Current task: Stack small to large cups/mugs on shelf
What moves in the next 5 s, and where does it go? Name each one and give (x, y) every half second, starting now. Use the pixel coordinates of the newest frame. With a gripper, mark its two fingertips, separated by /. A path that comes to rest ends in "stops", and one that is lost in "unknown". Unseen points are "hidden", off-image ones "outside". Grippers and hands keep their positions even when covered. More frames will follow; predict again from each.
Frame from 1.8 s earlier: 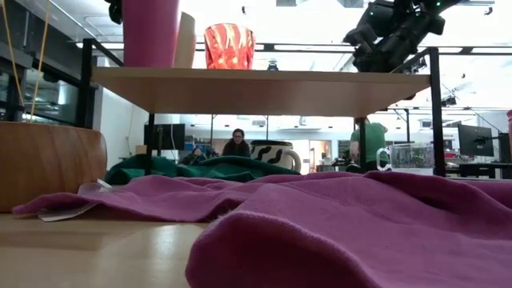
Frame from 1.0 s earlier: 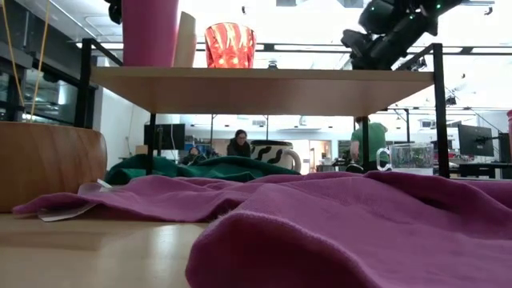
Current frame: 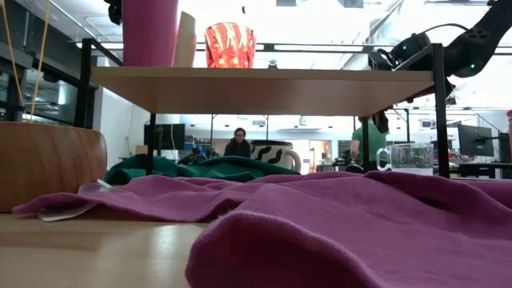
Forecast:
robot's left gripper: (164, 4)/(164, 3) (163, 12)/(163, 10) (162, 14)/(162, 13) (160, 18)/(160, 17) (159, 19)/(159, 18) (158, 20)/(159, 19) (155, 25)/(155, 24) stops
robot's right gripper: (339, 107)/(339, 107) (332, 120)/(332, 120) (330, 128)/(330, 131) (331, 138)/(332, 143) (329, 147)/(331, 150) (316, 156)/(318, 160) (308, 153)/(308, 157) (300, 153)/(300, 157) (292, 151)/(292, 155) (291, 151)/(291, 160) (289, 152)/(290, 161)

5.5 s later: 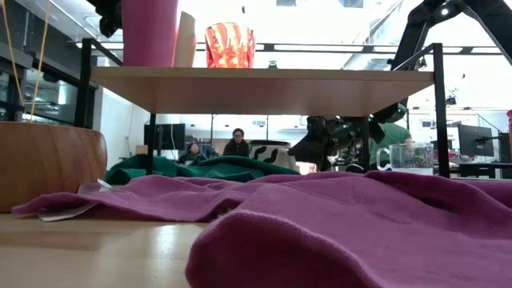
white mug with black wavy stripes: (271, 160) (270, 160) (269, 160) (267, 159) (269, 160) (269, 160) (269, 160) (267, 160) (265, 156) (262, 146) (260, 129)
robot's right gripper: (289, 155)/(289, 160) (288, 155)/(288, 157) (286, 153)/(286, 153) (286, 150)/(286, 150) (288, 156)/(288, 159) (284, 156)/(284, 161) (278, 155)/(279, 160) (278, 157)/(278, 158) (275, 147)/(275, 148) (273, 137)/(273, 138) (267, 120)/(266, 121)

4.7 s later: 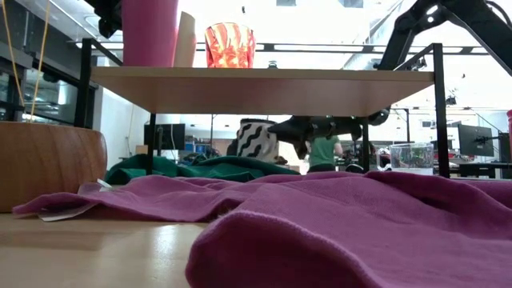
white mug with black wavy stripes: (258, 140) (262, 122) (274, 87) (284, 67) (294, 49) (300, 42) (303, 36) (319, 27) (337, 16) (351, 9) (351, 11)
robot's left gripper: (154, 26)/(154, 25) (154, 26)/(155, 24) (158, 20)/(158, 19) (160, 18)/(160, 17) (161, 16)/(162, 15) (163, 11)/(164, 10) outside outside outside outside outside
robot's right gripper: (268, 131)/(268, 132) (271, 110)/(271, 111) (283, 83)/(283, 84) (295, 56)/(295, 57) (302, 33)/(302, 35) (308, 21)/(308, 22) (306, 17)/(306, 18) (332, 3)/(332, 4) outside outside outside

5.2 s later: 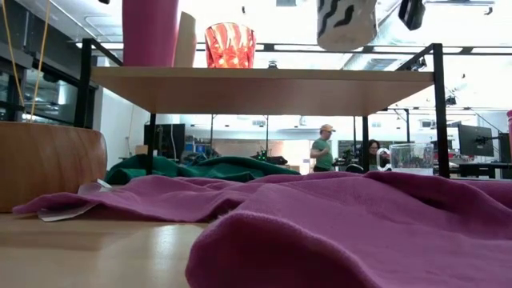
white mug with black wavy stripes: (347, 14) (334, 14) (306, 13) (288, 21) (278, 25) (257, 27) (254, 27) (248, 30) (227, 31) (224, 32) (222, 33)

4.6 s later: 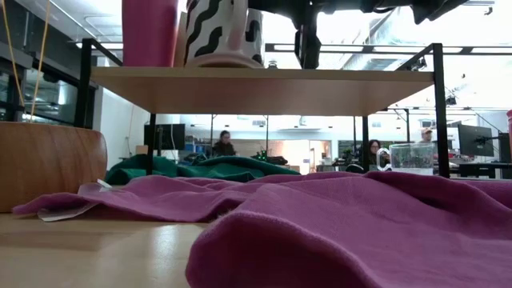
robot's right gripper: outside outside outside/(231, 3) outside/(231, 6) outside/(224, 6) outside/(224, 6) outside/(223, 5) outside/(224, 5) outside/(224, 18) (222, 2)/(223, 24) outside/(223, 23)

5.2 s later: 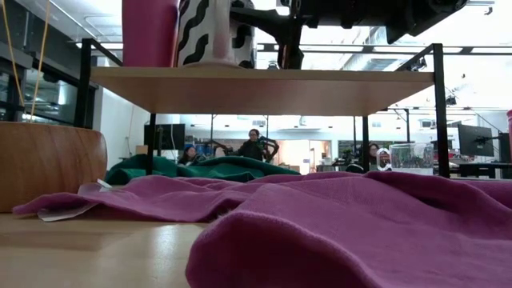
robot's right gripper: outside/(223, 22) (222, 1)/(224, 23) (231, 2)/(232, 24) outside/(241, 19) outside/(252, 13) outside outside outside outside outside outside

